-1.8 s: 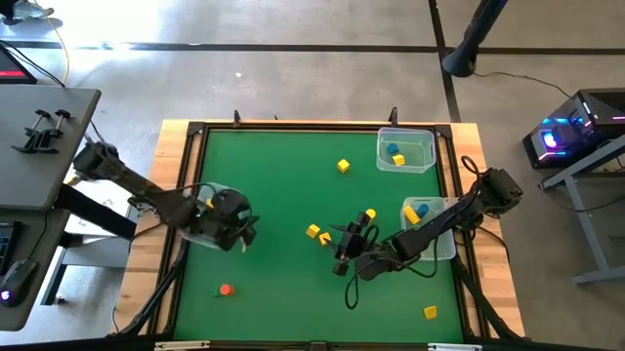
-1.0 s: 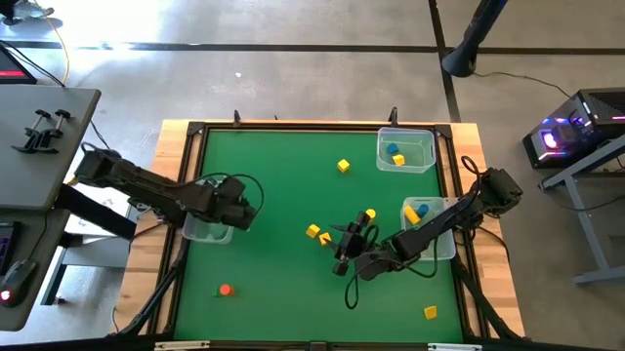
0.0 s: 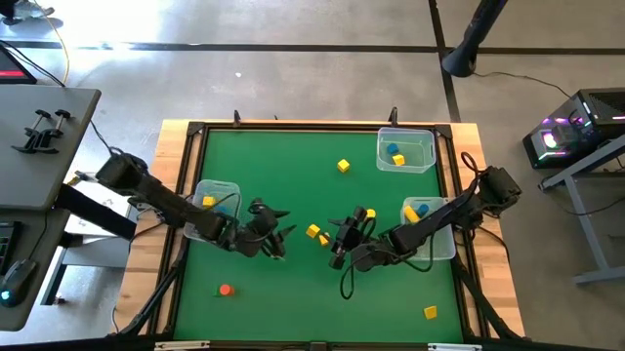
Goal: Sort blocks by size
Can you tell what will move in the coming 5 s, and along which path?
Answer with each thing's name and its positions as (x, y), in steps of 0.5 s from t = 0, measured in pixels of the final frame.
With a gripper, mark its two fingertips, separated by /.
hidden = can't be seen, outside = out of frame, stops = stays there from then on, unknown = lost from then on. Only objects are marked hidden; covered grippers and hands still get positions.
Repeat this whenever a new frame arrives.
yellow cube: (343, 166) (343, 166) (343, 166) (339, 165) (335, 164) (322, 168) (322, 167) (321, 165) (320, 188) (318, 211) (318, 231)
robot's left gripper: (290, 214)/(296, 225) (296, 218)/(301, 230) (296, 218)/(300, 230) (296, 217)/(300, 229) (296, 217)/(300, 229) (296, 217)/(300, 229) (296, 217)/(301, 229) (296, 217)/(301, 229) (296, 217)/(301, 229) (296, 219)/(300, 231) (302, 234)/(301, 247)
robot's right gripper: (321, 232)/(327, 221) (319, 230)/(325, 219) (321, 207)/(327, 198) (334, 180)/(341, 172) (338, 172)/(347, 163) (337, 173)/(344, 166) (332, 173)/(339, 165) (319, 169)/(328, 158) (318, 173)/(323, 166) (311, 182)/(315, 176) (318, 243)/(318, 234)

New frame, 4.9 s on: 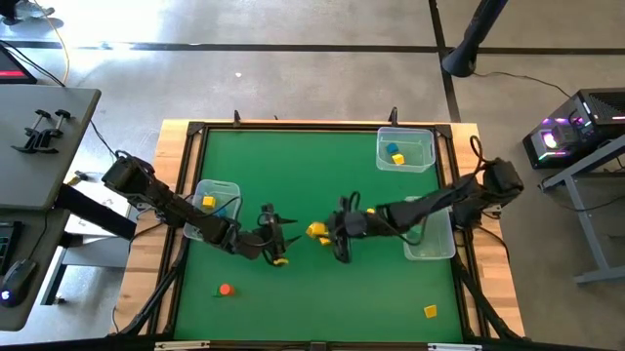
yellow cube: (317, 229) (318, 238) (318, 241) (317, 241) (316, 240) (288, 221) (261, 206) (249, 203) (236, 200) hidden (232, 199)
robot's left gripper: (298, 223)/(301, 236) (309, 250)/(305, 259) (312, 240)/(309, 248) (328, 239)/(324, 245) (324, 236)/(322, 240) (307, 221)/(307, 228) (244, 198)/(248, 204) (226, 199)/(231, 204) (223, 196)/(233, 204) (233, 192)/(242, 203) (267, 207)/(272, 220)
robot's right gripper: (318, 233)/(318, 225) (320, 254)/(320, 245) (316, 245)/(315, 237) (316, 247)/(315, 239) (316, 245)/(315, 236) (317, 233)/(319, 219) stops

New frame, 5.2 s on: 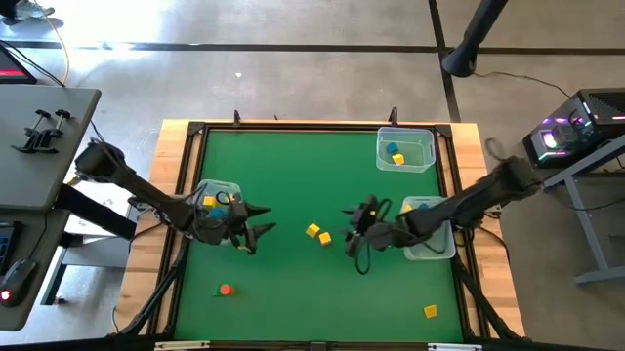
yellow cylinder: (369, 215) (369, 215) (369, 215) (366, 212) (364, 212) (364, 212) (367, 210) (383, 223) (404, 234) (426, 235) (421, 233)
robot's left gripper: (271, 210)/(275, 224) (281, 215)/(285, 228) stops
robot's right gripper: (331, 225)/(338, 210) (360, 219)/(369, 207) (367, 217)/(378, 206) (368, 215)/(374, 209) (370, 215)/(371, 215) (358, 216)/(368, 205) (361, 212)/(369, 205) (367, 215)/(372, 209) (414, 235)/(420, 228) (423, 235)/(430, 232) (417, 233)/(426, 228)

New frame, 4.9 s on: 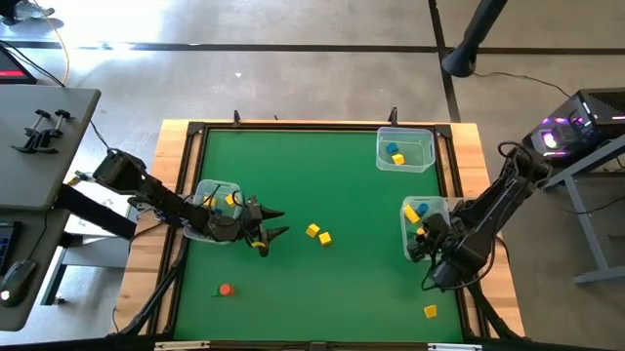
robot's right gripper: (417, 233)/(426, 228) (417, 233)/(427, 228) (410, 230)/(420, 223) (396, 286)/(400, 276) (386, 305)/(390, 295) (408, 313)/(422, 302) (423, 318)/(441, 308) (429, 319)/(445, 308) (426, 318)/(437, 311) (412, 318)/(418, 312) (361, 275)/(362, 266)

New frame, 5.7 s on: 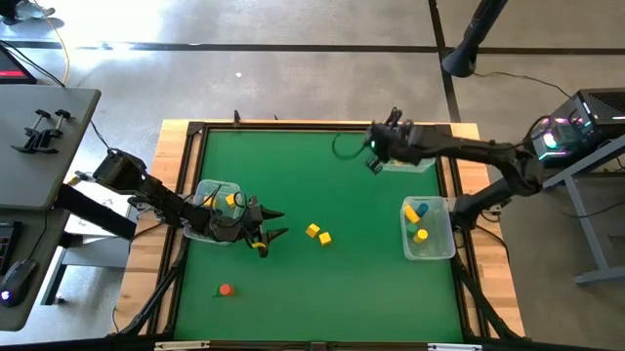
robot's left gripper: (285, 215)/(288, 229) (285, 215)/(288, 229) (285, 216)/(288, 229) (285, 216)/(288, 229) (285, 216)/(288, 229) (285, 216)/(288, 229) (285, 215)/(288, 228) (285, 215)/(288, 228) (285, 215)/(288, 228) (285, 213)/(289, 226) (290, 228)/(290, 244)
robot's right gripper: (379, 149)/(386, 143) (400, 140)/(408, 137) (409, 151)/(417, 146) (412, 151)/(421, 141) (393, 177)/(403, 166) (360, 206)/(371, 195) (348, 218)/(359, 207) (320, 249)/(321, 233) (324, 244)/(325, 231) (326, 244)/(328, 232) (316, 245)/(317, 237)

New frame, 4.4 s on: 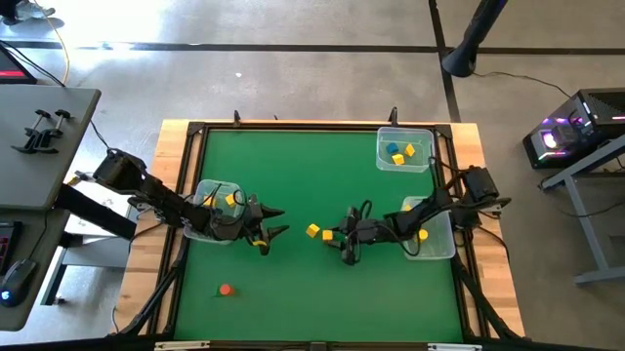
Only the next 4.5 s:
yellow cube: (327, 236) (324, 238) (313, 240) (310, 242) hidden hidden hidden hidden hidden (224, 209)
robot's left gripper: (285, 213)/(289, 226) (288, 222)/(290, 237) (303, 245)/(300, 257) (317, 240)/(314, 250) (314, 243)/(312, 248) (280, 219)/(281, 224) (227, 201)/(231, 206) (225, 198)/(234, 206) (264, 201)/(270, 214) (282, 207)/(288, 220)
robot's right gripper: (327, 243)/(329, 231) (319, 243)/(320, 235) (310, 245)/(309, 238) (305, 249)/(304, 241) (307, 253)/(306, 242) (312, 246)/(313, 236) (312, 245)/(313, 234) (312, 244)/(313, 233) (310, 239)/(312, 228) (307, 233)/(308, 221)

